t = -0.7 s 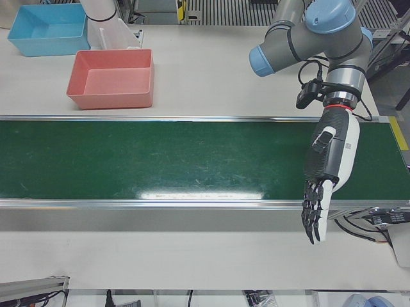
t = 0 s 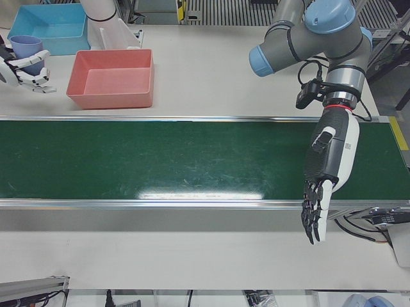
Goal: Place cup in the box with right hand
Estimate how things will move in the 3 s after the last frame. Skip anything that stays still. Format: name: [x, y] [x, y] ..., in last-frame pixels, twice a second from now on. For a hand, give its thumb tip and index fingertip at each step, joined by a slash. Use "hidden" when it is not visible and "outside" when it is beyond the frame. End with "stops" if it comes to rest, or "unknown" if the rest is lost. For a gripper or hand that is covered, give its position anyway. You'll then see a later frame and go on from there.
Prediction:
blue plastic cup: [28, 54] [52, 61] [75, 68] [95, 73] [105, 72] [116, 70] [121, 69]
left robot hand: [49, 53]/[47, 70] [53, 45]/[59, 66] [58, 37]/[71, 62] [61, 31]/[80, 59] outside outside outside

